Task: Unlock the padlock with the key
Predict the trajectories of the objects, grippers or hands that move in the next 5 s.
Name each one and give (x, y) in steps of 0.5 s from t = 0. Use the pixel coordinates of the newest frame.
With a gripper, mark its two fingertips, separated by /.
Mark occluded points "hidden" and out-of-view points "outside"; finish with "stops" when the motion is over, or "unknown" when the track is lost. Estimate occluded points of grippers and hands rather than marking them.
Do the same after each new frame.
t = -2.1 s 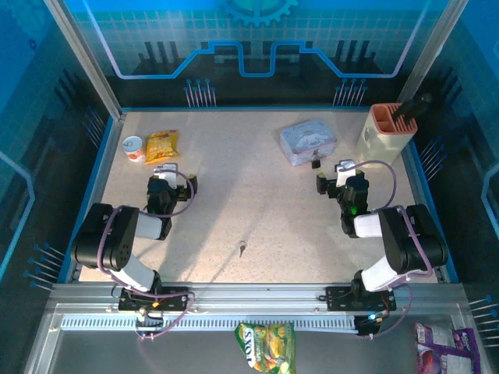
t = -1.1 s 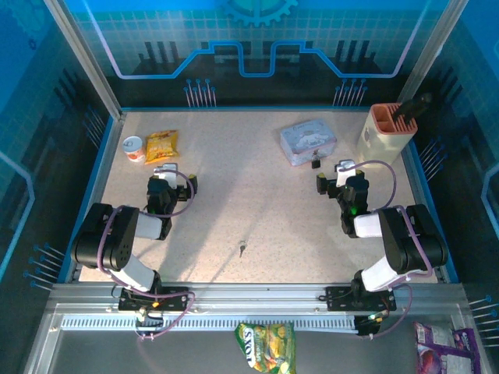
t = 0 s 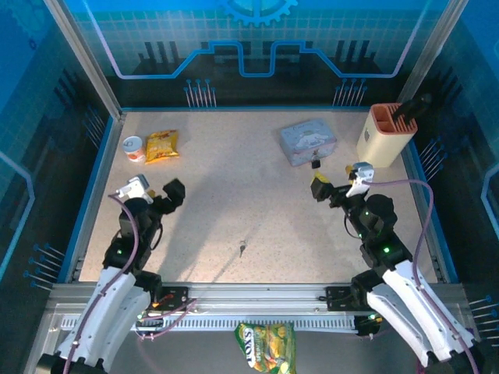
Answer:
robot's left gripper: (154, 191)/(176, 180) (191, 209)/(213, 209) (180, 206)/(203, 207) (170, 212)/(194, 209) stops
robot's right gripper: (317, 172)/(345, 168) (285, 222)/(307, 214) (257, 230)/(278, 221) (235, 244)/(248, 236) (235, 249)/(244, 243) (241, 249)/(247, 245) (240, 250)/(246, 247) (236, 251)/(246, 246) (235, 251)/(245, 246) (235, 249)/(241, 246) (235, 246)/(236, 246)

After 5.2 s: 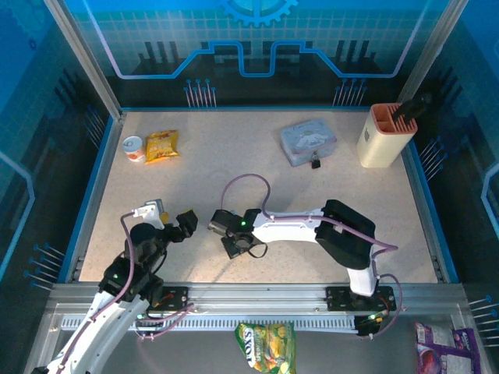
small metal key: hidden hidden (269, 221) (268, 220) (268, 219) hidden (260, 210) (262, 227) (264, 236) (265, 239) (265, 241)
robot's left gripper: (168, 214)/(191, 210) (190, 211)/(211, 211) (246, 224)/(255, 231) (263, 218)/(268, 225) (269, 217)/(270, 219) (268, 218)/(268, 218) (258, 212)/(258, 212) (259, 229)/(259, 229) (262, 238)/(262, 238) (262, 241)/(262, 241) (263, 243)/(263, 243)
robot's right gripper: (237, 246)/(238, 246) (250, 224)/(250, 224) (275, 208)/(275, 208) (275, 212)/(275, 212) (274, 214)/(274, 214) (269, 212)/(275, 215) (276, 222)/(288, 213) (272, 239)/(276, 228) (269, 242)/(272, 231) (267, 243)/(270, 233) (267, 245)/(269, 238)

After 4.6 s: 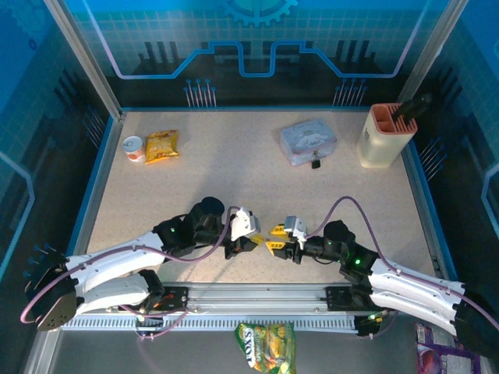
small metal key: (265, 239) (266, 242) (266, 243) (266, 244) (265, 240) (264, 236) (262, 233) (261, 234) (262, 235) (262, 236) (269, 227)
robot's left gripper: (262, 241)/(262, 242) (263, 243)/(263, 243) (263, 244)/(263, 244) (263, 244)/(263, 245) (263, 243)/(263, 244) (249, 215)/(254, 226) (258, 228)/(259, 237) (259, 234)/(259, 235) (259, 234)/(259, 235) (259, 237)/(259, 237) (259, 232)/(259, 237)
robot's right gripper: (267, 242)/(270, 233) (268, 245)/(269, 239) (268, 246)/(269, 240) (268, 246)/(269, 241) (269, 243)/(269, 243) (273, 232)/(273, 232) (267, 234)/(267, 233) (265, 234)/(265, 234) (264, 240)/(267, 231) (265, 239)/(266, 234) (266, 236)/(266, 236)

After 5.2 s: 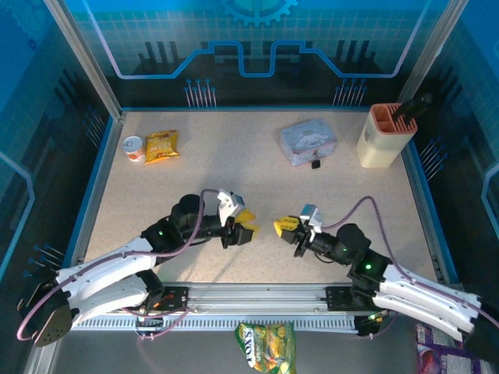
small metal key: (273, 222) (344, 192) (373, 199) (375, 206) (373, 210) (371, 211) (369, 211) (363, 211) (331, 212) (297, 219) (294, 223)
light blue tin box: (308, 142) (308, 142) (308, 142) (308, 142) (308, 142) (308, 142) (303, 141) (280, 145) (236, 161) (234, 183) (240, 193)
robot's left gripper: (255, 217)/(259, 228) (276, 184)/(286, 189) (308, 174)/(321, 175) (310, 167)/(323, 164) (311, 167)/(323, 163) (308, 163)/(317, 158) (307, 161)/(311, 159) (282, 164)/(284, 163) (235, 181)/(237, 180) (239, 208)/(241, 207) (247, 218)/(251, 217)
robot's right gripper: (277, 222)/(277, 222) (346, 194)/(346, 194) (375, 203)/(375, 203) (376, 211)/(376, 211) (373, 214)/(373, 214) (372, 215)/(372, 215) (372, 215)/(372, 215) (370, 215)/(370, 215) (331, 216)/(331, 216) (298, 224)/(298, 224) (297, 226)/(298, 226)

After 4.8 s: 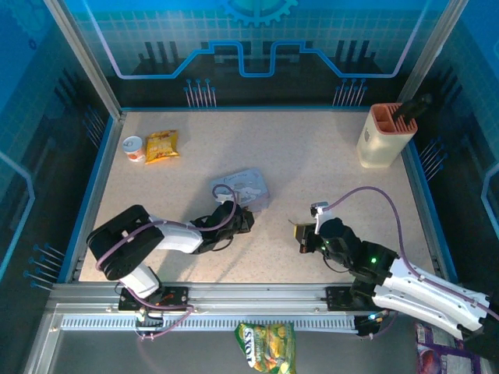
small metal key: (292, 223) (296, 223) (294, 224) (289, 227) (291, 228) (291, 228) (290, 229) (288, 231) (272, 243) (259, 243) (258, 241)
light blue tin box: (240, 193) (239, 193) (239, 193) (239, 193) (239, 193) (239, 193) (240, 193) (242, 196) (247, 198) stops
robot's left gripper: (249, 217)/(251, 216) (243, 219)/(253, 217) (227, 222)/(240, 220) (234, 223)/(249, 222) (238, 220)/(252, 219) (233, 221)/(245, 221) (236, 220)/(245, 220) (240, 223)/(248, 222) (246, 225)/(253, 224) (247, 228)/(254, 226) (249, 227)/(256, 224)
robot's right gripper: (297, 227)/(297, 227) (300, 228)/(300, 228) (298, 230)/(299, 230) (293, 231)/(293, 231) (294, 232)/(294, 232) (294, 233)/(294, 233) (294, 233)/(294, 233) (293, 235)/(293, 235) (277, 246)/(277, 246) (263, 246)/(263, 246) (261, 242)/(261, 242)

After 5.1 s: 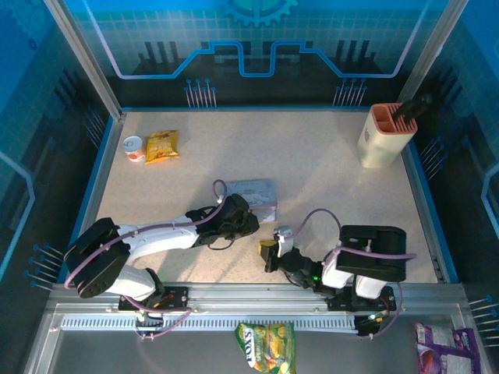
small metal key: (258, 240) (259, 237) (260, 234) (259, 234) (264, 237) (268, 236) (286, 231) (293, 229) (293, 229) (291, 228) (288, 228)
robot's left gripper: (249, 227)/(256, 225) (249, 229)/(255, 226) (251, 227)/(257, 225) (251, 228)/(257, 225) (247, 231)/(253, 228) (239, 234)/(246, 233) (234, 236)/(247, 236) (224, 226)/(240, 232) (221, 229)/(234, 236) (233, 232)/(245, 237) (235, 226)/(245, 229)
robot's right gripper: (262, 242)/(262, 242) (263, 237)/(263, 237) (263, 236)/(263, 236) (263, 236)/(263, 236) (266, 238)/(267, 238) (274, 240)/(274, 240) (291, 232)/(291, 232) (298, 233)/(298, 233) (298, 233)/(298, 233) (295, 231)/(296, 231) (293, 231)/(293, 231)

